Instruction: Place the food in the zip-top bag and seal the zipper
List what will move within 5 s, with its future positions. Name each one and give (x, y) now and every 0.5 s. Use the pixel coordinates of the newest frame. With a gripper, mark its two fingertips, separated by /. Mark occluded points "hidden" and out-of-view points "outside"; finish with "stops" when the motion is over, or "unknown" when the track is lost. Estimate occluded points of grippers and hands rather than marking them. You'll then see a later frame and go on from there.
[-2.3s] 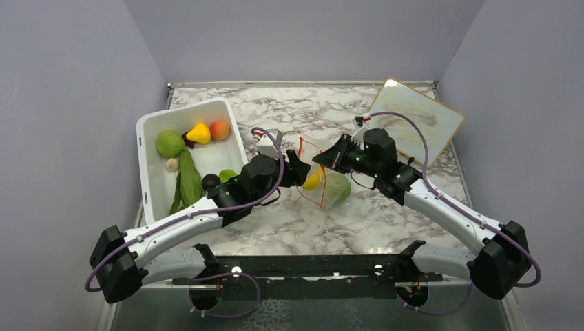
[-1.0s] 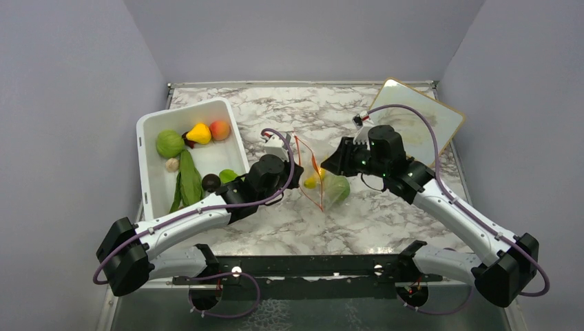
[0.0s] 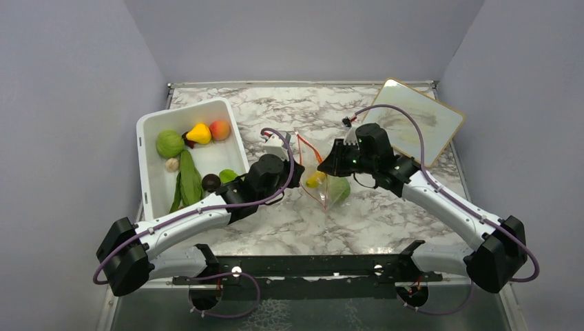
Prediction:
clear zip-top bag with red zipper: (322, 176) (326, 168) (328, 163) (326, 163) (325, 164) stops
yellow banana: (316, 179) (321, 173) (324, 168) (322, 169) (320, 170) stops
pale green cabbage: (337, 189) (335, 180) (334, 172) (334, 174) stops
green leafy vegetable: (187, 181) (187, 181) (187, 181) (187, 181) (187, 181) (190, 184) (191, 185) (191, 185) (193, 186) (197, 185) (204, 179)
robot's left gripper: (303, 167)/(303, 167) (314, 141)/(315, 141) (309, 163)/(312, 163) (290, 156)/(311, 159) (252, 135)/(283, 136) (204, 137)/(229, 130) (179, 156)/(203, 147) (176, 169)/(198, 162) (182, 176)/(200, 171) (194, 173)/(201, 171) (198, 169)/(204, 167)
robot's right gripper: (319, 167)/(320, 167) (359, 135)/(360, 135) (341, 151)/(342, 151) (334, 150)/(334, 150) (331, 150)/(331, 150) (330, 154)/(330, 154) (331, 154)/(331, 154) (331, 154)/(332, 154) (332, 155)/(333, 155) (332, 157)/(333, 157) (330, 160)/(331, 160)

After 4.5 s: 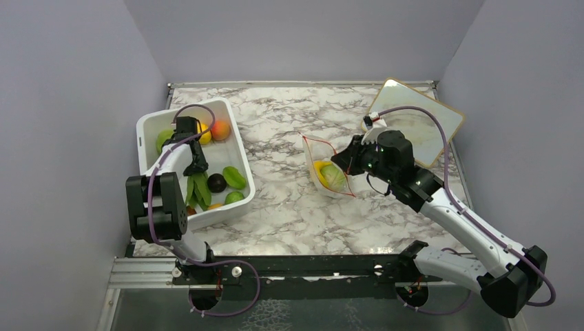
clear zip-top bag with red zipper: (327, 168) (326, 168) (324, 169) (323, 167) (323, 164) (322, 160) (317, 156) (313, 153) (316, 158) (319, 161) (322, 161)
yellow banana: (321, 174) (320, 174) (318, 174) (318, 174) (319, 171) (318, 169) (313, 169) (310, 161) (314, 160) (317, 162) (318, 165)
pale green cabbage: (333, 176) (332, 177) (330, 177) (330, 176) (330, 174) (327, 172) (322, 168) (319, 165) (321, 172) (324, 177) (325, 179)
green leafy vegetable: (197, 185) (204, 179) (204, 165) (206, 148) (227, 146) (255, 159) (279, 179) (295, 191) (298, 174) (299, 165) (298, 165)
dark purple round fruit: (216, 183) (220, 182) (215, 182) (208, 183) (205, 179) (206, 175) (205, 175) hidden hidden hidden hidden
robot's left gripper: (194, 173)/(201, 171) (198, 170)/(204, 167) (195, 157)/(201, 154) (198, 142)/(204, 140) (225, 131)/(230, 130) (256, 149)/(259, 149) (283, 168)/(286, 168) (302, 182)/(306, 181) (301, 164)/(305, 163) (304, 151)/(308, 150) (302, 147)/(316, 143)
robot's right gripper: (332, 157)/(333, 157) (330, 160)/(331, 159) (328, 160)/(329, 160) (327, 157)/(328, 157) (330, 146)/(331, 146) (327, 140)/(328, 140) (329, 130)/(329, 130) (322, 132)/(323, 132) (320, 143)/(320, 143) (315, 145)/(316, 145) (311, 150)/(311, 150)

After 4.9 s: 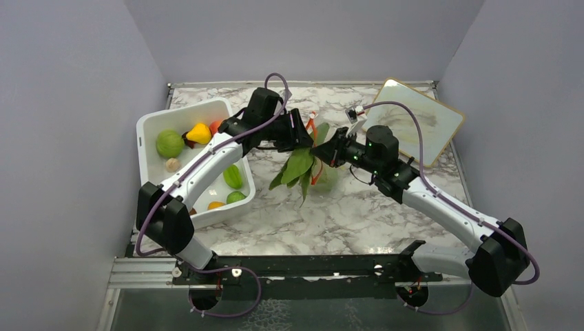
yellow banana: (318, 165) hidden hidden (317, 163) (316, 163) (317, 164) (298, 168) (291, 175) (292, 175) (296, 173) (300, 169)
pale green cabbage: (325, 179) (327, 179) (328, 179) (330, 178) (330, 178) (330, 179) (317, 176) stops
green leafy vegetable: (299, 165) (295, 169) (295, 175) (303, 182) (305, 185) (304, 185) (319, 172) (324, 171) (325, 171) (325, 168) (323, 163)
robot's left gripper: (303, 148)/(314, 144) (292, 154)/(310, 152) (278, 155)/(293, 157) (279, 161)/(293, 168) (290, 161)/(300, 164) (299, 158)/(308, 160) (304, 142)/(304, 142) (306, 151)/(306, 151) (309, 149)/(309, 149) (310, 148)/(310, 148) (308, 130)/(309, 130)
robot's right gripper: (311, 150)/(311, 150) (314, 151)/(315, 151) (316, 145)/(316, 145) (319, 143)/(320, 143) (321, 141)/(322, 141) (321, 141)/(321, 141) (333, 137)/(334, 136) (334, 147)/(342, 145) (329, 151)/(341, 146) (339, 162)/(340, 162) (338, 143)/(339, 143)

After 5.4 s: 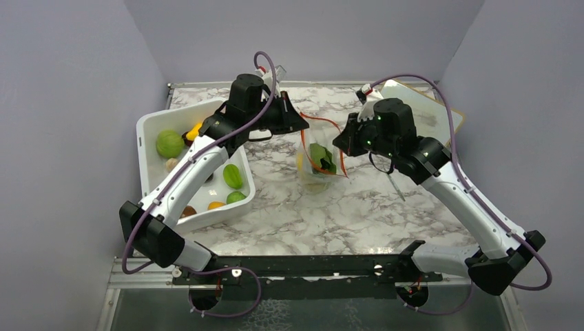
clear zip-top bag with red zipper: (320, 154) (321, 161) (323, 171) (313, 162) (306, 156) (310, 154) (315, 154) (320, 163) (324, 171) stops
yellow banana: (304, 166) (318, 170) (338, 179) (312, 169) (285, 166) hidden hidden hidden hidden hidden hidden
pale green cabbage: (316, 179) (326, 181) (340, 189) (317, 182) (293, 182) (305, 177) (320, 179) (333, 183) (341, 185) stops
green leafy vegetable: (321, 159) (317, 164) (314, 172) (308, 165) (306, 163) (311, 159) (315, 158) (314, 165) (315, 171) stops
robot's left gripper: (308, 124)/(308, 124) (301, 121)/(303, 121) (281, 152)/(294, 151) (287, 166)/(293, 165) (301, 144)/(301, 144) (300, 141)/(300, 141) (296, 140)/(297, 140) (288, 140)/(294, 140) (266, 135)/(281, 135) (217, 133)/(243, 129) (196, 158)/(223, 151)

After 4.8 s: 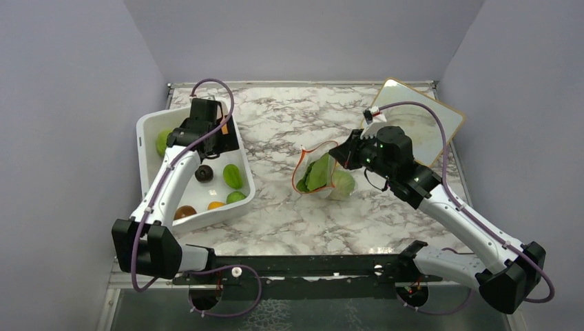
dark purple round fruit: (203, 174) (203, 174) (203, 174) (205, 174) (205, 174) (211, 159) (224, 146) (253, 146) (290, 158) (319, 170) (311, 164)
robot's left gripper: (205, 150)/(233, 145) (188, 169)/(213, 160) (192, 173)/(216, 164) (196, 176)/(215, 169) (198, 176)/(213, 170) (201, 164)/(216, 158) (215, 144)/(229, 140) (247, 146)/(260, 145) (286, 158)/(296, 159) (313, 168)/(323, 170) (305, 163)/(318, 165)
robot's right gripper: (330, 150)/(331, 150) (330, 150)/(331, 150) (330, 150)/(331, 150) (330, 150)/(331, 150) (329, 152)/(330, 152) (328, 153)/(329, 153) (325, 151)/(326, 151) (322, 150)/(322, 150) (320, 152)/(321, 151) stops

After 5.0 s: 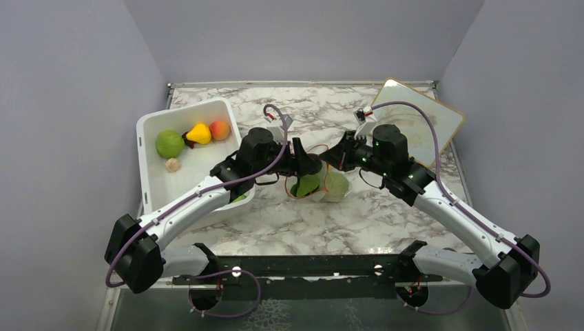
robot's left gripper: (305, 163)/(318, 165) (307, 167)/(322, 169) (304, 165)/(324, 169) (294, 160)/(315, 164) (247, 139)/(270, 139) (208, 143)/(229, 134) (198, 148)/(208, 132) (192, 143)/(201, 125) (197, 146)/(206, 129) (197, 142)/(206, 125) (200, 141)/(207, 127)

